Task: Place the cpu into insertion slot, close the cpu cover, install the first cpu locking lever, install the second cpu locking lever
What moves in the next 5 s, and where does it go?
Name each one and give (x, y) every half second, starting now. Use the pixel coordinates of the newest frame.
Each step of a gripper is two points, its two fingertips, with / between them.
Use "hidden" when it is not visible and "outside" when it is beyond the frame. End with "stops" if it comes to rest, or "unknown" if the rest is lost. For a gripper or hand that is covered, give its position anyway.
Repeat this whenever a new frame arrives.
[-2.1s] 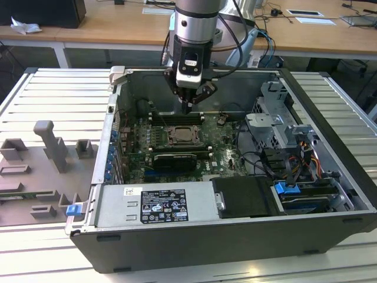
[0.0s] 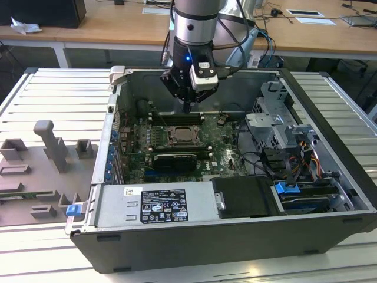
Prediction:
gripper: (188, 114)/(187, 114) (189, 114)/(189, 114) (189, 115)/(189, 115) (189, 115)/(189, 115) (189, 115)/(189, 115) (189, 115)/(188, 115) (186, 115)/(186, 115) (180, 115)/(179, 115) (171, 117)/(171, 117) (162, 118)/(162, 118) (159, 119)/(159, 119)

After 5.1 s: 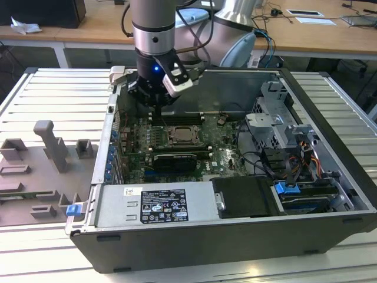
metal CPU locking lever: (163, 120) (163, 120) (163, 120) (165, 120) (169, 121) (173, 121) (177, 121) (180, 121) stops
gripper: (159, 119)/(158, 119) (153, 120)/(153, 120) (152, 119)/(152, 119) (152, 116)/(152, 116) (154, 114)/(154, 114) (161, 115)/(161, 115) (172, 115)/(171, 115) (177, 118)/(177, 118) (180, 119)/(180, 119) stops

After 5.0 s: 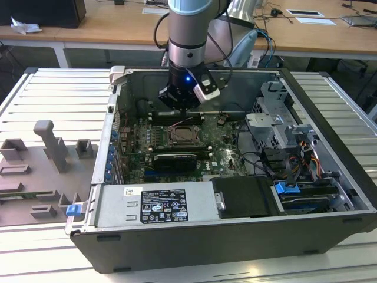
gripper: (182, 120)/(182, 120) (184, 121)/(184, 121) (186, 122)/(186, 122) (187, 123)/(187, 123) (188, 124)/(187, 124) stops

